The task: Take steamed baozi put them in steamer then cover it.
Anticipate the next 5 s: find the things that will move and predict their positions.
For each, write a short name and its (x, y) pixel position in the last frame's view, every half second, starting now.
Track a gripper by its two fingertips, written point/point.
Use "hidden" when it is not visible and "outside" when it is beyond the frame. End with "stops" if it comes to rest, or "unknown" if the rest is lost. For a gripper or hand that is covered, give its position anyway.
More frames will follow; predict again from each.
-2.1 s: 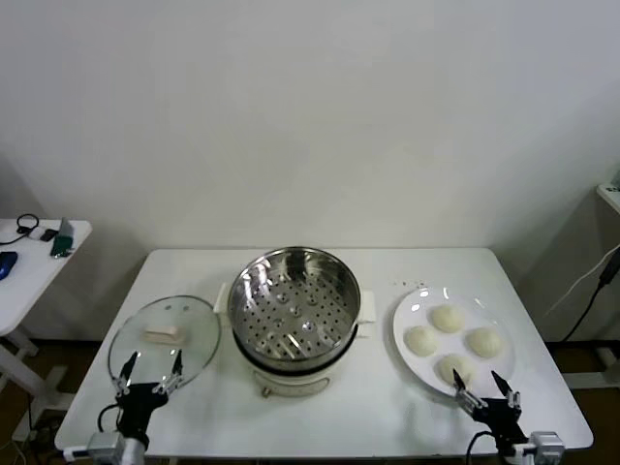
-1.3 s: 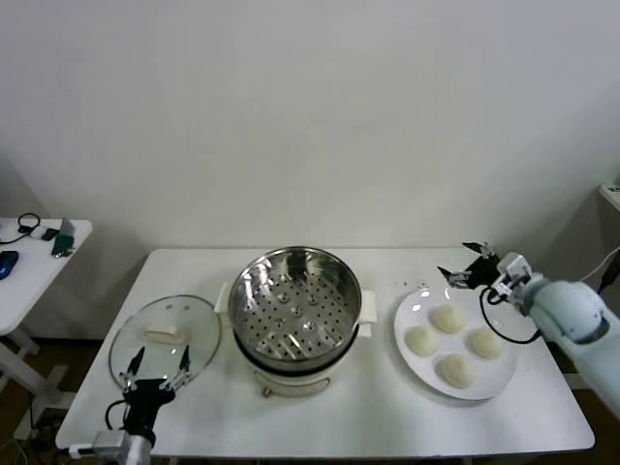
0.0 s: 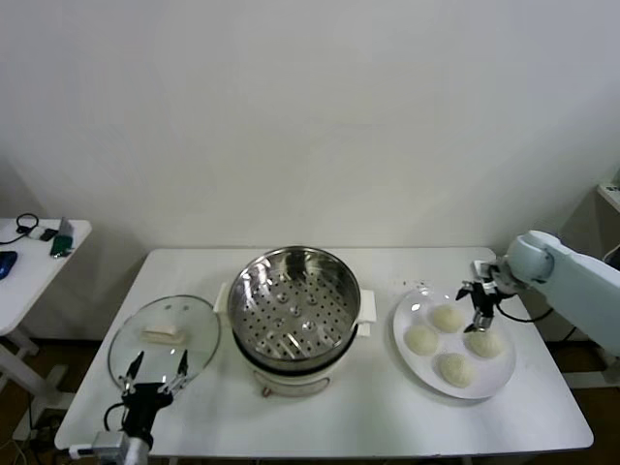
white baozi: (447, 318) (447, 318) (438, 300) (387, 256) (320, 243) (302, 274) (301, 280) stops
robot's right gripper: (455, 298)/(463, 330) (448, 302)/(455, 333) (444, 294)/(450, 316) (360, 213)/(379, 236) (289, 251)/(319, 261) (292, 273)/(320, 278) (286, 273)/(320, 279) (318, 245)/(352, 266) (413, 262)/(432, 298) (434, 303)/(445, 339) (432, 317)/(439, 352)

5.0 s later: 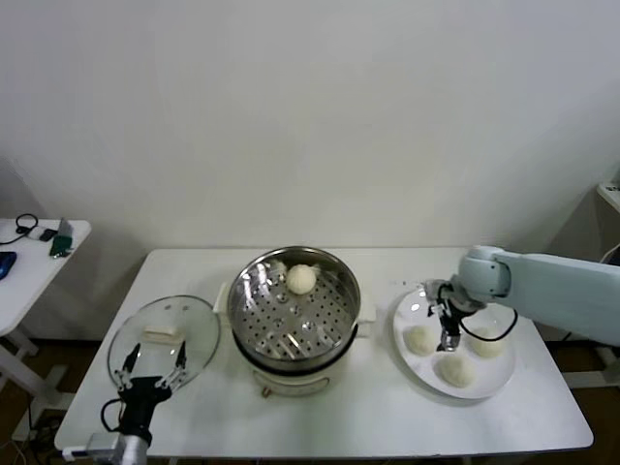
white baozi: (421, 340) (421, 315) (421, 289) (394, 279) (328, 291) (263, 302) stops
robot's right gripper: (432, 317)/(439, 352) (424, 324)/(428, 353) (424, 305)/(429, 332) (389, 223)/(394, 252) (290, 248)/(297, 278) (265, 285)/(271, 313) (265, 277)/(273, 312) (347, 240)/(358, 275) (441, 298)/(457, 335) (456, 336)/(472, 374) (456, 347)/(469, 385)

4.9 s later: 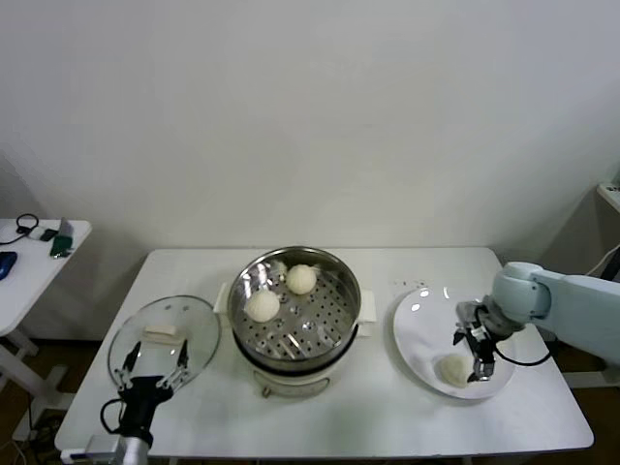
white baozi: (456, 370) (456, 370) (457, 361) (418, 255) (367, 288) (317, 322) (293, 336) (287, 338) stops
robot's right gripper: (457, 345)/(470, 382) (455, 351)/(466, 386) (455, 344)/(465, 374) (402, 234)/(419, 262) (306, 270)/(338, 287) (289, 323)/(321, 331) (278, 336)/(309, 341) (282, 314)/(321, 327) (385, 244)/(410, 277) (465, 277)/(479, 313) (486, 313)/(499, 347)

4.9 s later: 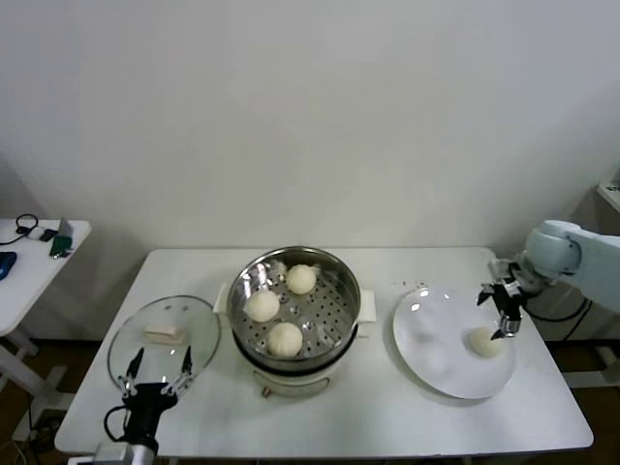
white baozi: (485, 342) (485, 342) (485, 340) (466, 309) (408, 250) (350, 279) (327, 301) (326, 309) stops
robot's left gripper: (142, 349)/(187, 346) (146, 350)/(191, 348) (144, 351)/(189, 349) (144, 347)/(190, 345) (144, 342)/(189, 341) (139, 341)/(184, 339) (136, 341)/(182, 339) (134, 342)/(180, 339) (133, 339)/(179, 336) (139, 328)/(185, 328) (142, 319)/(188, 322)
robot's right gripper: (483, 307)/(497, 342) (488, 322)/(499, 357) (485, 326)/(494, 355) (470, 294)/(478, 322) (395, 223)/(405, 254) (332, 259)/(344, 290) (326, 287)/(338, 316) (324, 287)/(337, 320) (314, 247)/(321, 284) (340, 176)/(323, 210) (418, 189)/(386, 208)

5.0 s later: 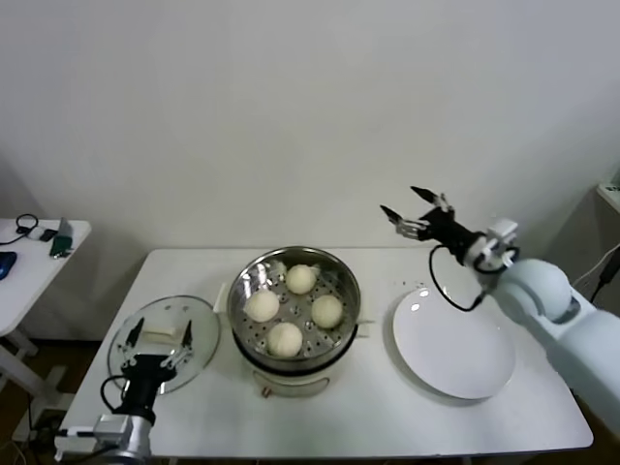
glass lid with white handle: (164, 345) (164, 345) (164, 345) (164, 345) (163, 344) (163, 344) (163, 343) (149, 334) (122, 304) (166, 278) (233, 279)
robot's left gripper: (142, 319)/(188, 322) (126, 313)/(173, 322) (117, 318)/(151, 336) (128, 328)/(147, 348) (138, 317)/(150, 338) (145, 305)/(153, 324) (152, 314)/(155, 321) (140, 308)/(141, 310) (105, 277)/(107, 280) (137, 240)/(139, 243) (213, 248)/(215, 250)
robot's right gripper: (418, 189)/(386, 208) (470, 246)/(434, 256) (470, 322)/(433, 325) (469, 359)/(431, 357) (473, 373)/(435, 369) (479, 381)/(441, 375) (481, 386)/(443, 378) (483, 386)/(445, 377) (485, 389)/(445, 381) (482, 385)/(443, 378) (475, 380)/(437, 373)

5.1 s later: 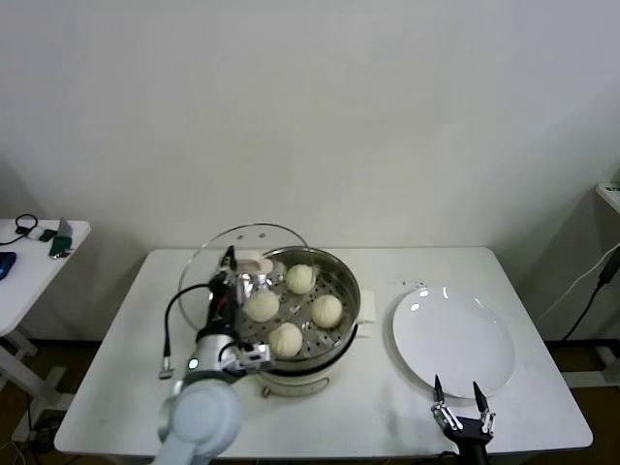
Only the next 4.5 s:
glass lid with white handle: (247, 280) (299, 289) (301, 300) (299, 304) stops
robot's left gripper: (226, 247)/(228, 249) (279, 252)/(280, 255) (291, 266)/(292, 269) (287, 268)/(287, 271) (282, 269)/(282, 271) (282, 271)/(282, 273) (282, 270)/(285, 284) (265, 269)/(279, 298) (176, 272)/(216, 293) (129, 312)/(176, 315)
robot's right gripper: (474, 381)/(436, 374) (479, 378)/(439, 373) (482, 373)/(442, 369) (484, 375)/(443, 372) (483, 377)/(442, 374) (483, 377)/(442, 374) (481, 376)/(440, 373) (481, 373)/(440, 369) (478, 360)/(437, 357) (472, 359)/(432, 358)

